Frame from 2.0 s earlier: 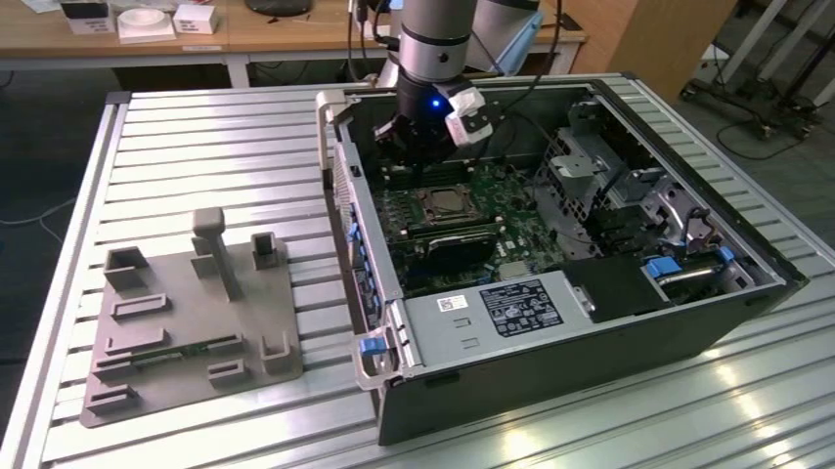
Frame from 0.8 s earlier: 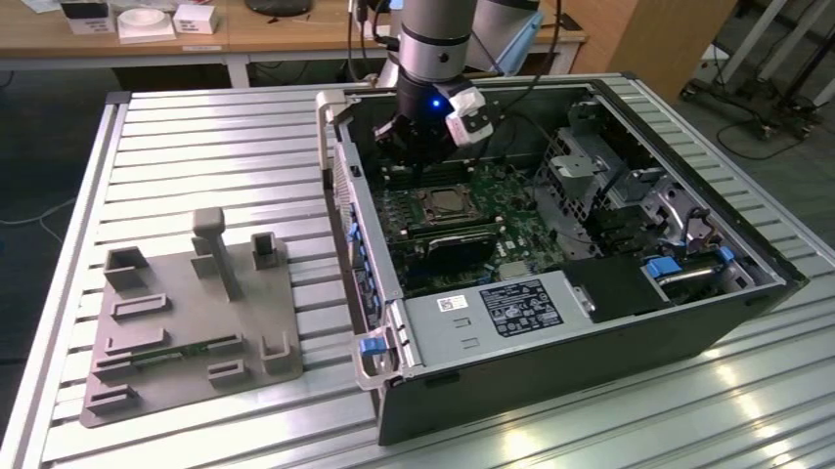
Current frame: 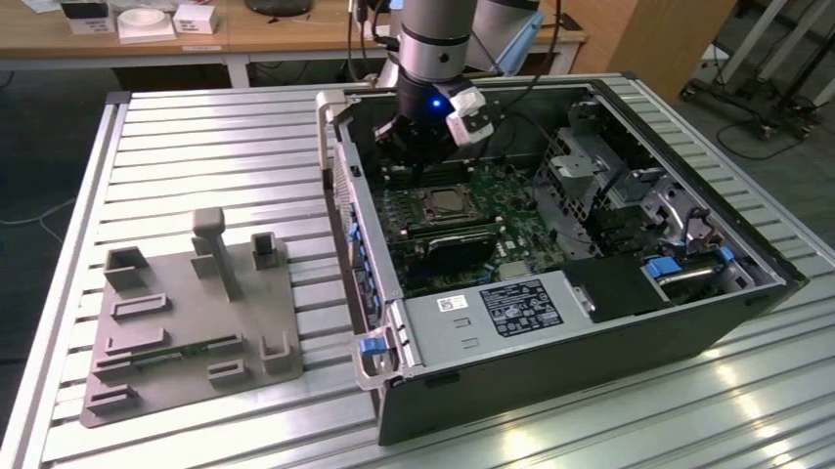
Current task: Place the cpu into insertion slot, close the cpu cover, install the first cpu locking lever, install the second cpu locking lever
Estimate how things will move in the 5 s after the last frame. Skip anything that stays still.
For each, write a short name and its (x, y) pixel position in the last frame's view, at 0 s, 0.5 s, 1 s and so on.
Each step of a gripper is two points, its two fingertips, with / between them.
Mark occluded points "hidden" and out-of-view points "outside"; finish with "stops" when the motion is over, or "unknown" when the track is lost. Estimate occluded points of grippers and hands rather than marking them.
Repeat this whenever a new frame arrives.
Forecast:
gripper: (416, 184)/(416, 184) (416, 184)/(415, 184) (415, 183)/(415, 183) (415, 183)/(415, 183) (410, 183)/(410, 183) (408, 181)/(408, 181) (406, 178)/(406, 178) (405, 175)/(405, 175) (403, 172)/(403, 172) stops

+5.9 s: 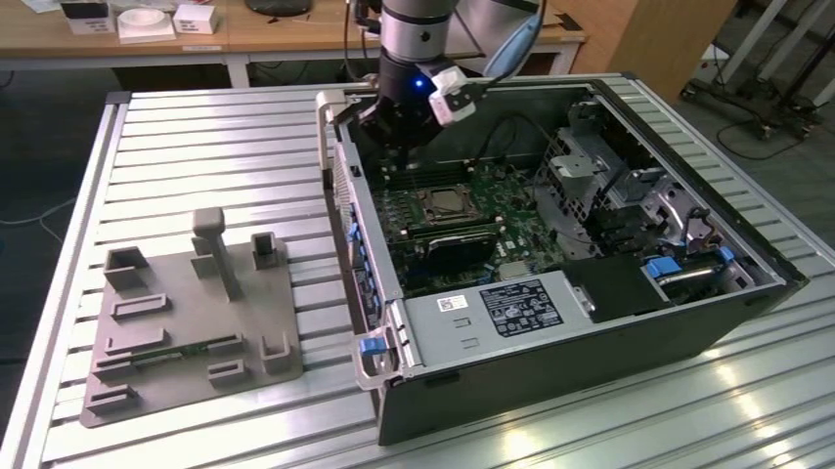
metal cpu locking lever: (411, 179) (412, 178) (413, 177) (415, 176) (417, 176) (419, 176) (421, 176) (424, 176) stops
gripper: (402, 168)/(401, 168) (405, 167)/(405, 167) (407, 165)/(407, 165) (409, 163)/(409, 163) (412, 162)/(411, 162) (416, 161)/(416, 161) (420, 162)/(420, 162) (423, 163)/(423, 163) (426, 166)/(426, 166) (430, 169)/(430, 169) (434, 170)/(433, 170)

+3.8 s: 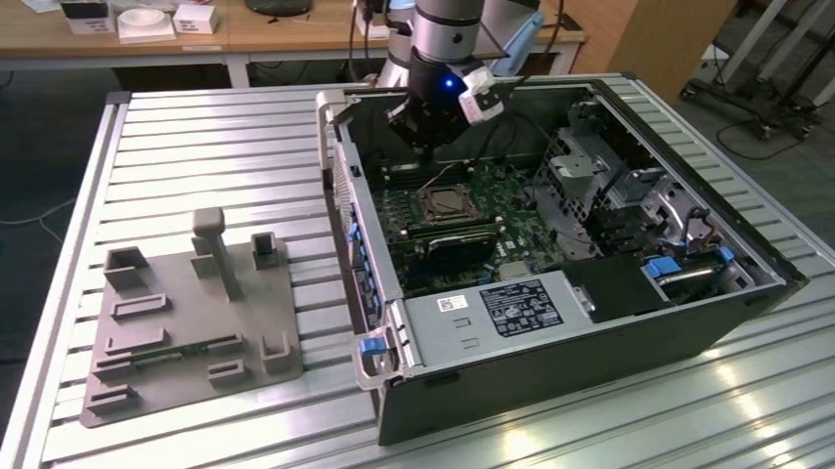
metal cpu locking lever: (425, 176) (427, 177) (429, 178) (431, 179) (433, 180) (434, 181) (436, 182) stops
gripper: (425, 165)/(425, 165) (428, 168)/(428, 168) (433, 170)/(433, 170) (434, 171)/(434, 171) (436, 173)/(436, 173) (439, 175)/(439, 175) (441, 177)/(441, 177) (445, 177)/(445, 177) stops

